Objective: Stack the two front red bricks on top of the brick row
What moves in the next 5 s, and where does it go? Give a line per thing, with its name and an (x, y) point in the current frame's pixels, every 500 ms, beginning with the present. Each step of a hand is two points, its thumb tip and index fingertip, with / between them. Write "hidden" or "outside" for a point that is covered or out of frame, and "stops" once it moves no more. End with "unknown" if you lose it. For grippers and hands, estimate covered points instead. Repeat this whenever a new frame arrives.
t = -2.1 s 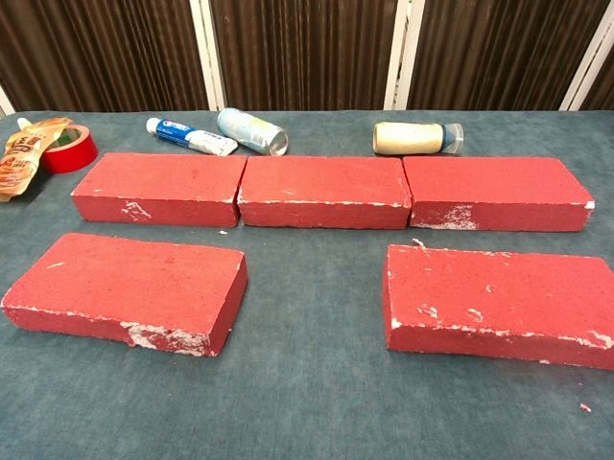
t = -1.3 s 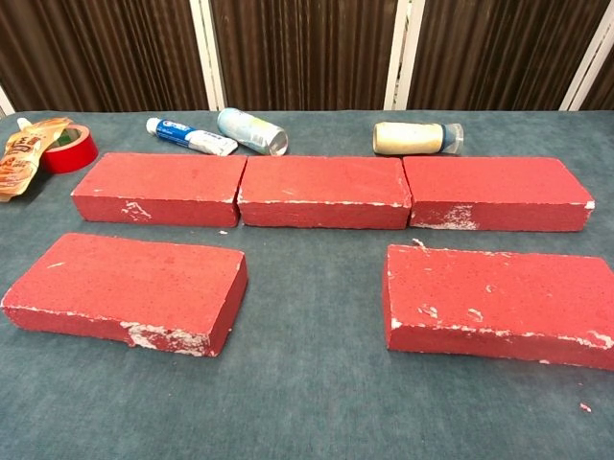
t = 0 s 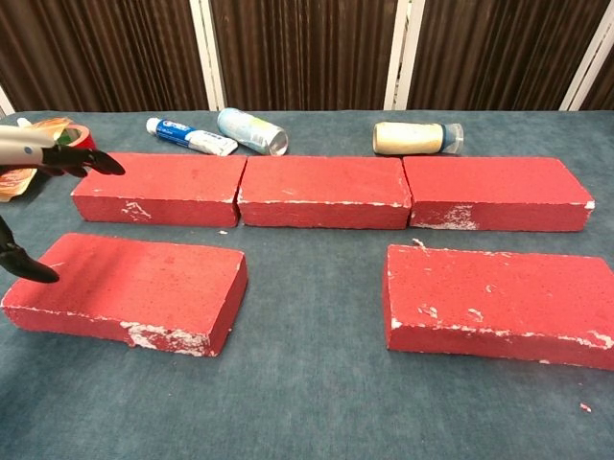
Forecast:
red brick with large white patch: (128, 293) (128, 293) (128, 293) (128, 293) (128, 293) (128, 293) (128, 292) (129, 286) (111, 255) (83, 211) (147, 161)
left robot hand: (57, 278)/(124, 172) (99, 291)/(152, 188) (111, 306)/(161, 203) (109, 322)/(159, 221) (121, 327)/(170, 227) (131, 329)/(178, 231) (132, 333)/(179, 237) (131, 327)/(178, 236) (109, 297)/(158, 207) (76, 255)/(127, 161) (145, 193)/(190, 108)

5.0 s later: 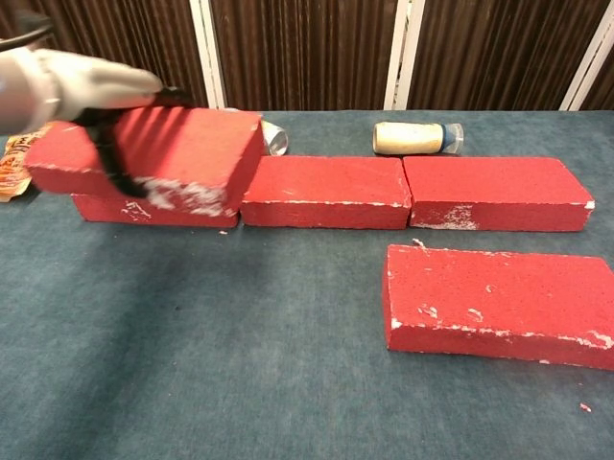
red brick with large white patch: (147, 161) (194, 131) (222, 143) (228, 155) (242, 163) (241, 161) (243, 163) stops
left robot hand: (145, 193)/(190, 108) (203, 160)/(233, 93) (235, 169)/(254, 107) (244, 180)/(260, 120) (258, 188)/(271, 128) (256, 184)/(269, 126) (258, 184)/(271, 126) (264, 175)/(276, 114) (221, 117)/(236, 66) (118, 26)/(144, 0) outside

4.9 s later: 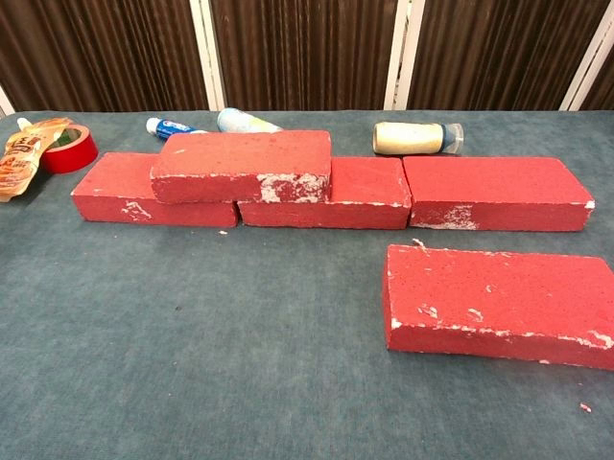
red brick with small chips: (505, 305) (505, 305) (505, 305) (504, 305) (504, 304) (501, 306) (487, 264) (502, 153) (508, 112) (464, 141) (447, 155)
right robot hand: outside (612, 292)/(565, 166) (555, 342)/(481, 215) (525, 351)/(455, 234) (535, 355)/(468, 245) (521, 356)/(460, 246) (500, 312)/(445, 206) (514, 191)/(459, 101) (514, 148)/(468, 69) (473, 173)/(431, 98) (457, 187)/(415, 115)

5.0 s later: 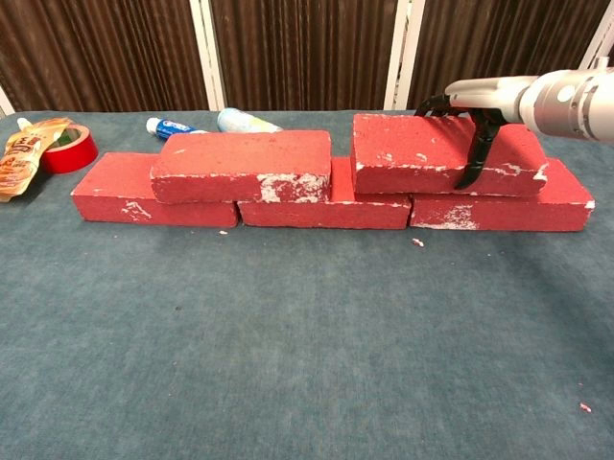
red brick with small chips: (447, 155) (431, 158) (425, 161) (417, 162) stops
right robot hand: (457, 187)/(415, 115) (440, 190)/(401, 119) (434, 193)/(395, 124) (427, 193)/(388, 125) stops

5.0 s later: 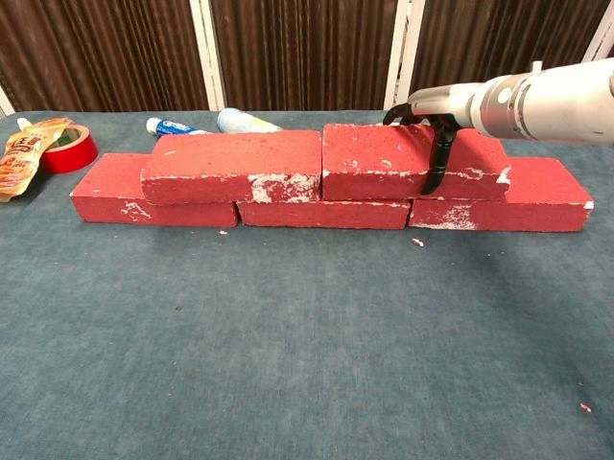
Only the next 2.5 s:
right robot hand: (422, 193)/(384, 124) (424, 194)/(385, 126) (425, 191)/(384, 124) (426, 172)/(384, 97) (451, 114)/(402, 17) outside

